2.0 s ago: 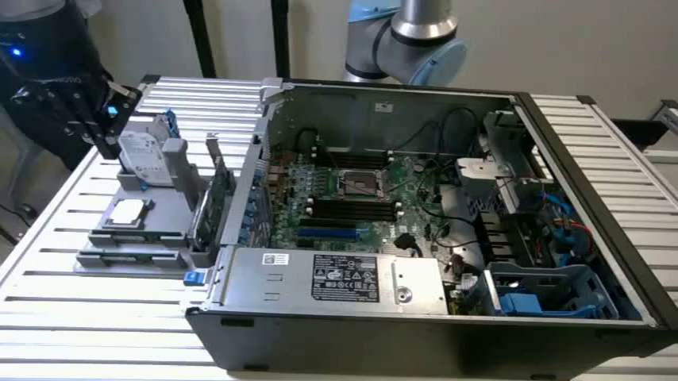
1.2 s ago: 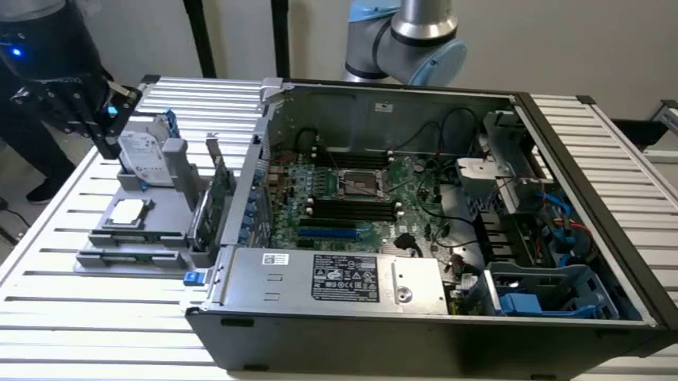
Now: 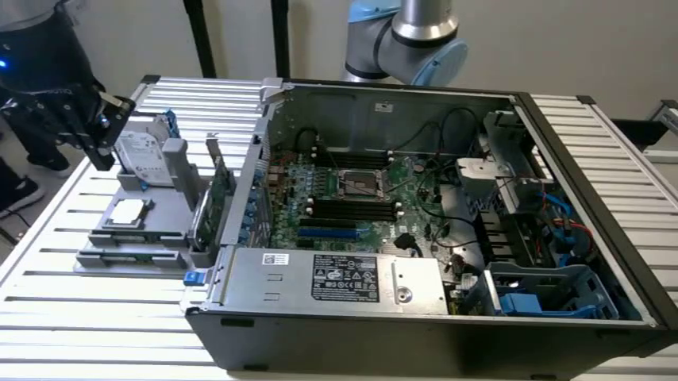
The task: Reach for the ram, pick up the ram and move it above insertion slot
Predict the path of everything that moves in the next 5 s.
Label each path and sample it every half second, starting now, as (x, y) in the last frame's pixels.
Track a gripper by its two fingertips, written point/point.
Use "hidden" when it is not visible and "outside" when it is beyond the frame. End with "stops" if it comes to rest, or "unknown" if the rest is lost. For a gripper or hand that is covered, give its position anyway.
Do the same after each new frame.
gripper: (109, 162)/(108, 162) (103, 172)/(102, 172) (97, 183)/(97, 183) (101, 186)/(101, 186) (107, 187)/(106, 187) (106, 188)/(106, 188) stops

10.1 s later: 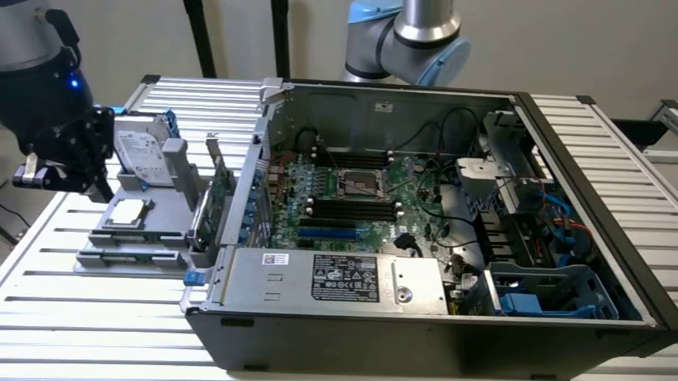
gripper: (103, 198)/(103, 198) (105, 195)/(104, 196) (109, 189)/(103, 199) (109, 191)/(100, 204) (107, 196)/(98, 209) (109, 201)/(101, 214) (112, 206)/(104, 218) (115, 211)/(107, 223) (117, 216)/(109, 229) (119, 222)/(111, 234) (121, 227)/(113, 240)

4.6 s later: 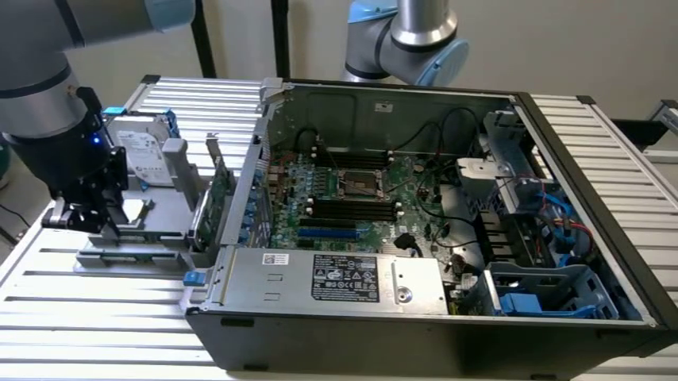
gripper: (119, 223)/(112, 235) (121, 228)/(114, 240) (124, 232)/(117, 245) (127, 236)/(120, 249) (129, 240)/(122, 252) (131, 244)/(125, 256) (133, 246)/(126, 259) stops

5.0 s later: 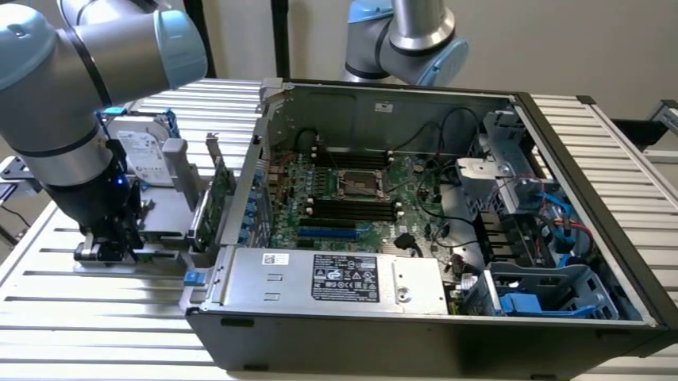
green RAM stick: (129, 257) (130, 256) (130, 255) (130, 255) (130, 255) (130, 255) (130, 254) (127, 249) (123, 241) (119, 233) (116, 226)
gripper: (135, 250)/(129, 262) (135, 251)/(129, 263) (132, 255)/(132, 257) (132, 255)/(132, 257) (133, 255)/(132, 257) (133, 255)/(132, 257) (132, 255)/(131, 257) (130, 252)/(129, 254) (127, 246)/(126, 248) (121, 236)/(120, 238) (116, 226)/(115, 228)

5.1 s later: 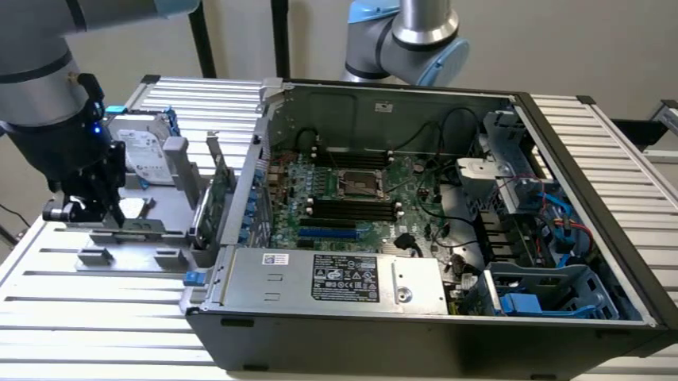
green RAM stick: (115, 224) (116, 213) (121, 200) (127, 188) (135, 175) (150, 166) (168, 161) (188, 160) (209, 159) (230, 158) (248, 158)
gripper: (116, 224)/(115, 226) (117, 213)/(116, 215) (123, 201)/(122, 203) (130, 188)/(129, 190) (139, 174)/(138, 176) (152, 160)/(151, 162) (172, 157)/(171, 159) (193, 156)/(193, 158) (215, 155)/(214, 157) (236, 154)/(235, 156) (257, 154)/(256, 156)

